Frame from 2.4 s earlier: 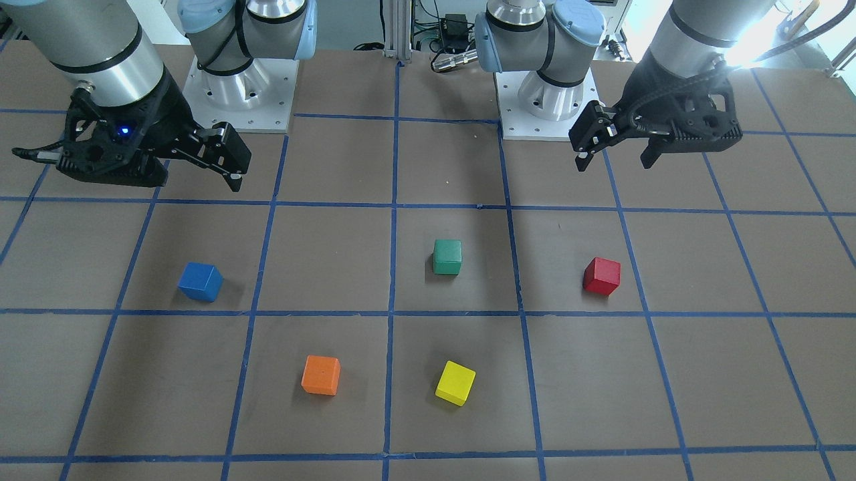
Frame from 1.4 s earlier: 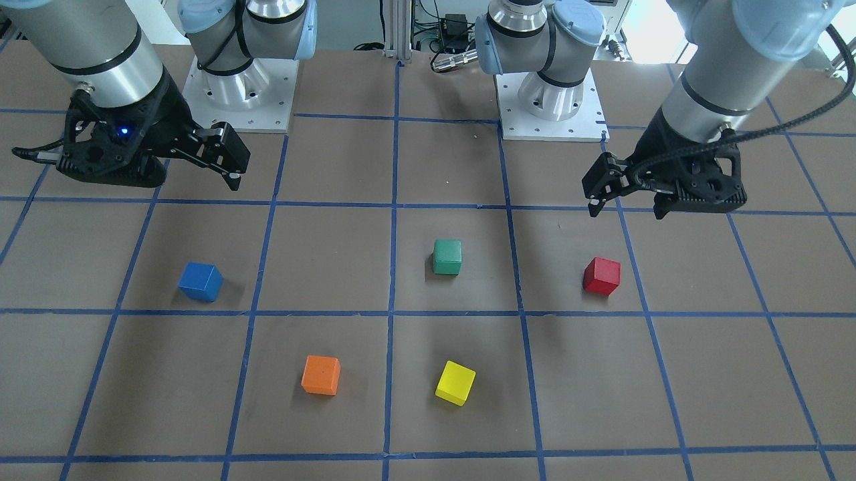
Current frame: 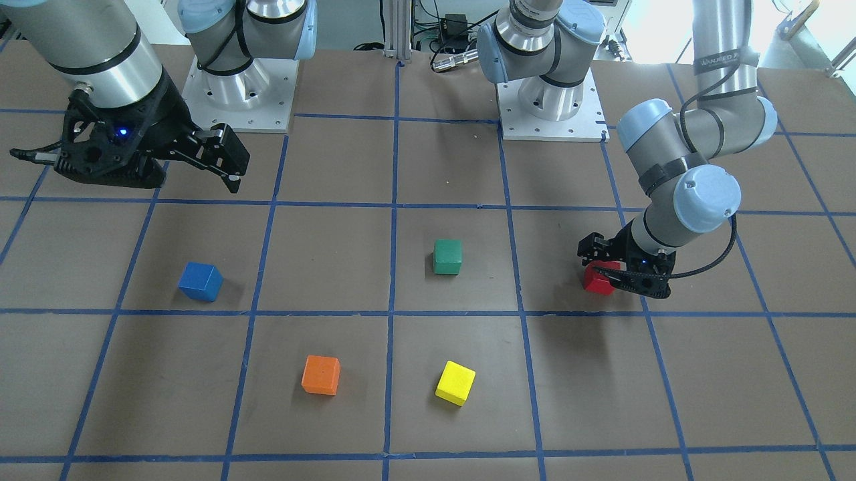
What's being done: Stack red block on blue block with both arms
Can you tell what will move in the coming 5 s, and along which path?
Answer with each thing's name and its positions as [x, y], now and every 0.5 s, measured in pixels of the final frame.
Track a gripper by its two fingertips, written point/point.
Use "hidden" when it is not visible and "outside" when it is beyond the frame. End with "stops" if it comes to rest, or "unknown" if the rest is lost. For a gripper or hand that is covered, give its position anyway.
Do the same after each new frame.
red block: [602, 277] [613, 278] [593, 276] [524, 269] [463, 268] [406, 268] [350, 269] stops
robot's left gripper: [631, 272]/[587, 261] [630, 273]/[600, 267] [638, 268]/[610, 264] [559, 258]/[529, 257] [442, 244]/[411, 243] [389, 259]/[360, 260] [369, 257]/[341, 259] [371, 258]/[334, 260] [405, 265]/[355, 269] [495, 261]/[442, 264] [568, 210]/[511, 209]
robot's right gripper: [234, 187]/[167, 182] [235, 187]/[167, 182] [235, 187]/[167, 182] [235, 185]/[167, 181] [234, 184]/[166, 180] [233, 184]/[165, 180] [233, 185]/[165, 180] [233, 185]/[165, 180] [243, 184]/[178, 179] [302, 195]/[243, 191] [347, 221]/[296, 217]

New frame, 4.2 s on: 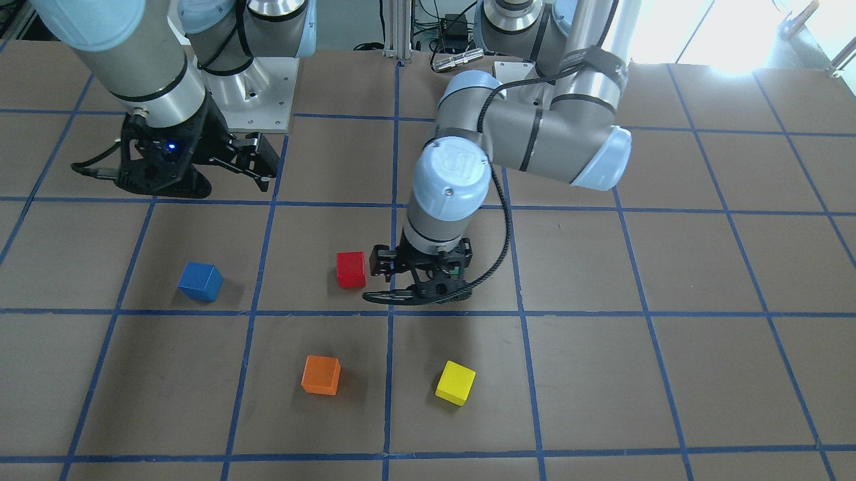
red block: [350, 270] [350, 270] [350, 270] [350, 270] [348, 270] [331, 270] [275, 268] [218, 267] [185, 266] stops
robot's left gripper: [441, 272]/[390, 277] [526, 241]/[472, 242] [589, 195]/[531, 196] [604, 189]/[545, 191] stops
robot's right gripper: [263, 185]/[200, 181] [322, 206]/[266, 202] [357, 228]/[308, 223] [376, 253]/[329, 248] [373, 262]/[329, 261] [346, 261]/[319, 261] [275, 249]/[244, 247] [212, 261]/[181, 257] [202, 262]/[171, 258] stops

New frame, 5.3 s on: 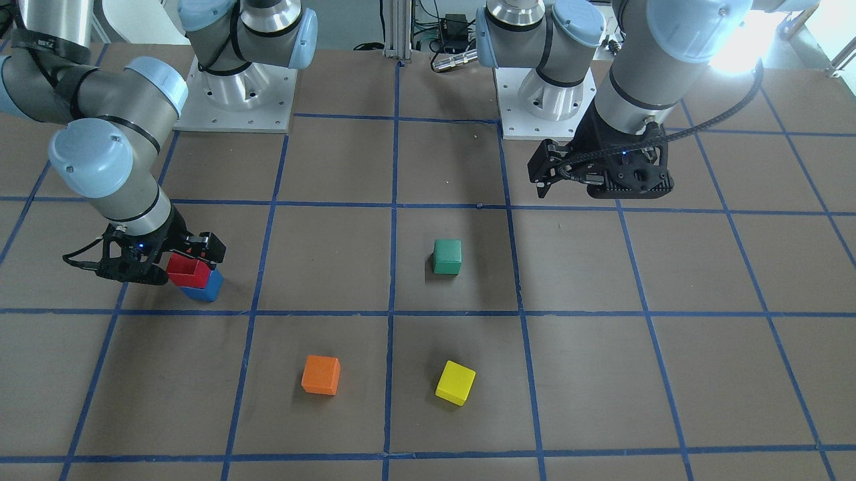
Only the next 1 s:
robot's right gripper: [212, 266]/[162, 260] [186, 259]/[128, 252] [217, 206]/[151, 205]

